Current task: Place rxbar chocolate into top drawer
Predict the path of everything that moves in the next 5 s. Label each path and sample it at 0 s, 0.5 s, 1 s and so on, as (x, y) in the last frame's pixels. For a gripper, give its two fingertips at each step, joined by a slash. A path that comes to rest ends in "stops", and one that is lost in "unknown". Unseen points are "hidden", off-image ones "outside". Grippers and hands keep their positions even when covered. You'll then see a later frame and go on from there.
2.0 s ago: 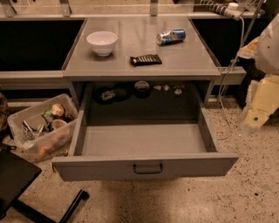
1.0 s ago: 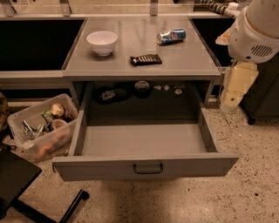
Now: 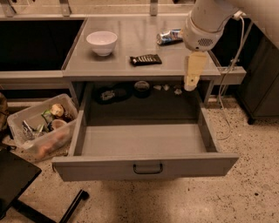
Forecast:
robot gripper: (189, 89)/(180, 34) (187, 84)/(177, 31) (183, 73)/(171, 23) (176, 64)/(163, 17) (165, 66)/(151, 20) (155, 69)/(142, 26) (152, 73)/(141, 31) (146, 77)/(135, 38) (146, 76)/(135, 35) (152, 69)/(143, 26) (152, 69)/(143, 26)

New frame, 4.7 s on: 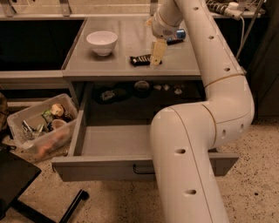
robot gripper: (154, 67)/(146, 24) (151, 70)/(142, 28) (149, 73)/(138, 32) (146, 77)/(135, 37) (146, 78)/(135, 39) (146, 78)/(137, 40) (147, 78)/(140, 41) (143, 82)/(137, 46) (140, 81)/(133, 52) (138, 79)/(131, 58) (137, 78)/(130, 59)

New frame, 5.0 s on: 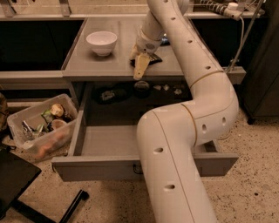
robot gripper: (137, 78)/(130, 59) (136, 77)/(132, 64) (136, 77)/(132, 66) (136, 77)/(132, 66) (139, 78)/(136, 56) (144, 75)/(139, 38) (144, 76)/(138, 37) (142, 80)/(137, 44) (143, 77)/(139, 47) (145, 70)/(140, 49) (151, 69)/(143, 49)

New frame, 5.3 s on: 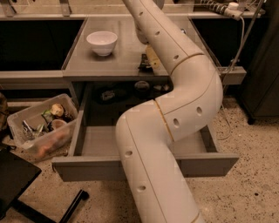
black rxbar chocolate bar: (147, 63) (147, 63) (147, 63) (147, 63) (148, 63) (148, 63) (149, 64) (146, 61) (136, 53) (131, 47) (141, 26)
robot gripper: (157, 71)/(146, 49) (157, 72)/(146, 49) (156, 74)/(144, 49) (154, 74)/(144, 50) (154, 74)/(143, 53) (154, 73)/(144, 56) (153, 71)/(146, 59) (149, 67)/(144, 57) (138, 54)/(136, 49) (133, 47)/(131, 42) (144, 25)/(143, 20)

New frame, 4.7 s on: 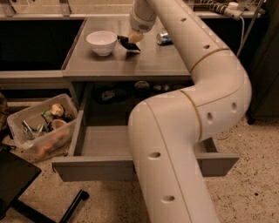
black rxbar chocolate bar: (129, 44) (148, 17) hidden hidden hidden hidden hidden (123, 14) (122, 43) (129, 71) (137, 87)
robot gripper: (131, 42)/(130, 37) (151, 16)/(150, 12) outside outside outside outside outside (126, 16)/(131, 9) (126, 48)/(133, 40) (132, 75)/(138, 67) (140, 91)/(144, 84)

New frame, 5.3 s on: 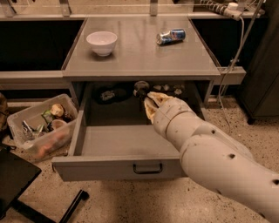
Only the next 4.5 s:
black rxbar chocolate bar: (143, 97) (147, 97) (146, 100) (147, 104) (152, 107) (157, 110) (157, 118) (158, 124) stops
robot gripper: (146, 100)/(149, 94) (149, 101)/(152, 96) (149, 104)/(152, 99) (150, 107)/(152, 102) (155, 110)/(157, 104) (159, 112)/(162, 106) (159, 119)/(162, 113) (159, 124)/(161, 119) (159, 125)/(161, 120) (156, 131)/(164, 115)

